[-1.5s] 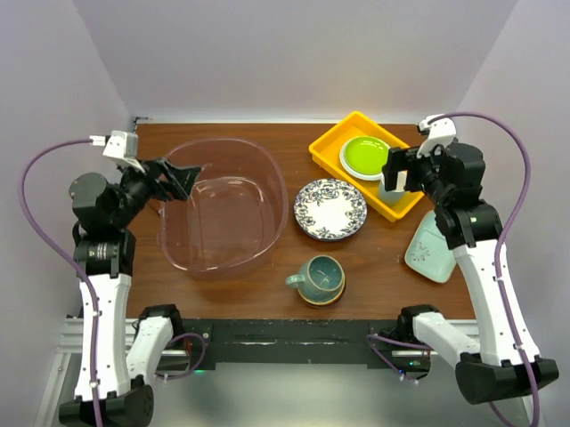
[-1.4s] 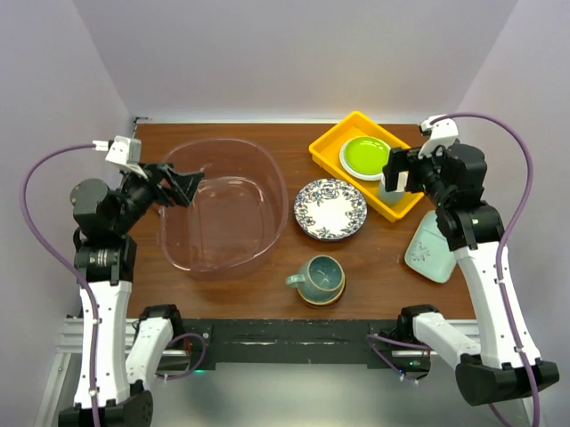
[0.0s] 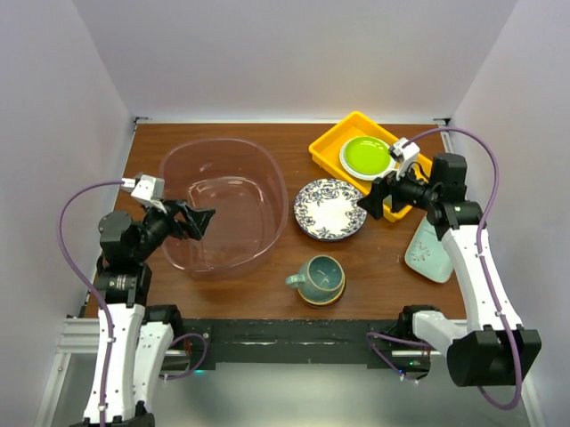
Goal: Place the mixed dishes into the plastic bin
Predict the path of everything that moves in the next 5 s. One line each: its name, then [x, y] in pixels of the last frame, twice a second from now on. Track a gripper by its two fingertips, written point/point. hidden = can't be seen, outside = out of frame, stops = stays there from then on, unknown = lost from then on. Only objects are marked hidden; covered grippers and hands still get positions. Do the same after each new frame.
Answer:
robot's left gripper: [186, 201]/[213, 208] [187, 201]/[214, 210] [188, 201]/[214, 210] [188, 201]/[215, 211] [189, 201]/[215, 211] [189, 201]/[216, 211] [189, 201]/[216, 211] [189, 201]/[216, 211] [190, 201]/[216, 211] [194, 202]/[219, 213] [201, 201]/[223, 210]
robot's right gripper: [358, 202]/[381, 185] [356, 201]/[377, 186] [354, 204]/[375, 192] [351, 205]/[372, 199] [354, 210]/[374, 207] [353, 212]/[368, 210] [352, 215]/[365, 213] [356, 212]/[358, 212] [362, 199]/[363, 199] [361, 199]/[362, 199] [364, 182]/[365, 182]

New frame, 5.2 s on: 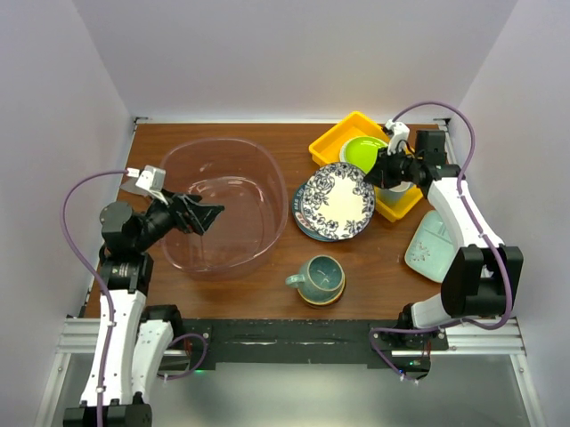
black and white floral plate: [338, 201] [336, 199] [335, 197] [336, 194] [336, 189] [334, 181] [332, 175] [328, 178] [310, 172] [280, 158] [265, 164]
robot's left gripper: [201, 196]/[222, 205] [202, 190]/[223, 198] [212, 187]/[232, 195] [229, 182]/[249, 191] [238, 176]/[258, 185] [259, 161]/[279, 172] [279, 150]/[299, 160] [300, 169]/[300, 170] [272, 168]/[272, 169] [245, 169]/[246, 169] [229, 178]/[229, 178]
robot's right gripper: [365, 179]/[366, 178] [362, 176]/[362, 175] [358, 172]/[359, 171] [358, 166]/[359, 166] [359, 165]/[360, 164] [360, 156]/[361, 155] [357, 144]/[358, 144] [356, 143]/[357, 142] [345, 163]/[355, 151] [351, 181]/[366, 160] [355, 195]/[371, 176]

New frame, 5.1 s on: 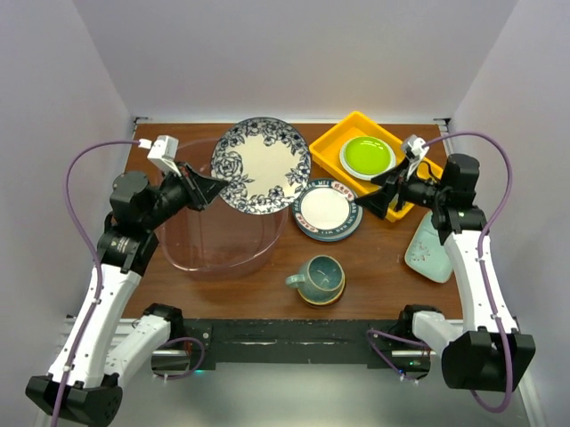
black and white floral plate: [261, 165] [250, 170] [241, 170] [232, 169] [227, 170] [224, 170] [224, 171] [224, 174] [225, 177] stops
robot's left gripper: [225, 180]/[226, 180] [216, 185]/[217, 185] [209, 188]/[209, 188] [201, 186]/[201, 186] [196, 187]/[197, 187] [194, 187]/[195, 187] [194, 189]/[195, 189] [196, 192]/[196, 192] [196, 193]/[197, 193] stops

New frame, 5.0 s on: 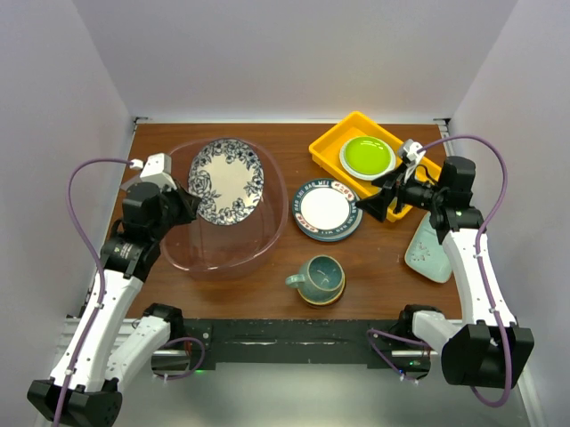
black and white floral plate: [225, 181] [228, 184] [231, 187] [234, 192] [233, 197] [230, 203] stops
robot's left gripper: [197, 197]/[198, 197] [199, 198]/[199, 198] [207, 202]/[207, 202] [211, 207]/[212, 207] [209, 212]/[220, 203] [197, 210]/[219, 195] [187, 185]/[212, 175] [176, 179]/[205, 177] [181, 187]/[211, 194] [190, 199]/[218, 208] [193, 197]/[220, 207]

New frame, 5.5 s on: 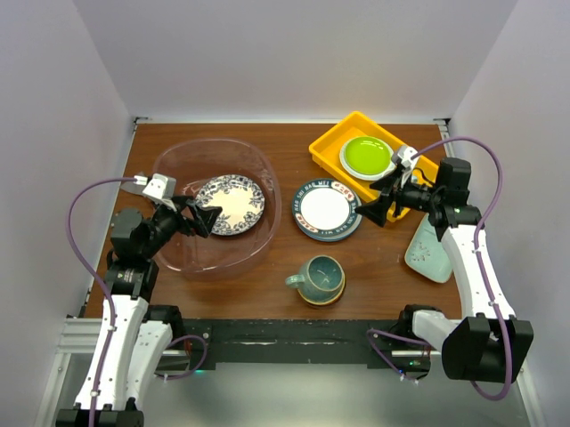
robot's right gripper: [356, 208]/[370, 186] [356, 209]/[370, 186] [356, 208]/[370, 186] [359, 213]/[373, 189] [363, 221]/[376, 196] [366, 227]/[378, 200] [368, 230]/[379, 202] [362, 237]/[371, 206] [363, 240]/[369, 209] stops

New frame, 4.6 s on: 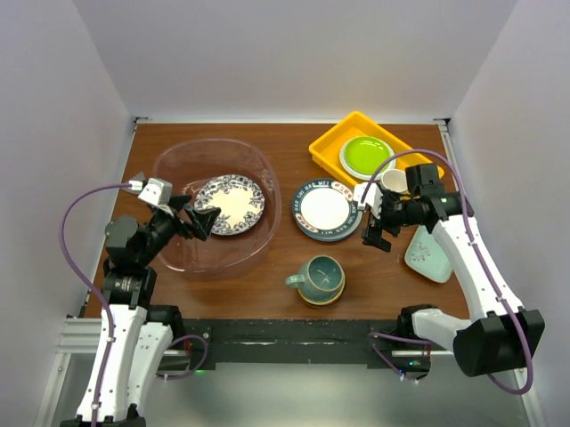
white plate with lettered teal rim: [327, 208] [327, 208] [327, 208] [327, 208] [327, 208] [327, 208] [327, 208] [327, 208] [328, 207] [337, 195] [348, 185]
robot's left gripper: [191, 196]/[218, 207] [191, 196]/[218, 207] [191, 196]/[218, 207] [191, 196]/[218, 207] [191, 196]/[218, 207] [191, 196]/[218, 207] [191, 196]/[218, 207] [191, 196]/[218, 207] [191, 196]/[218, 207] [194, 197]/[221, 208] [207, 198]/[228, 206]
robot's right gripper: [363, 242]/[368, 211] [364, 244]/[369, 212] [364, 246]/[368, 214] [363, 247]/[368, 216] [344, 223]/[363, 208] [348, 207]/[359, 204] [351, 205]/[360, 203] [350, 209]/[356, 208] [351, 202]/[352, 202] [367, 183]/[368, 183] [382, 176]/[383, 176]

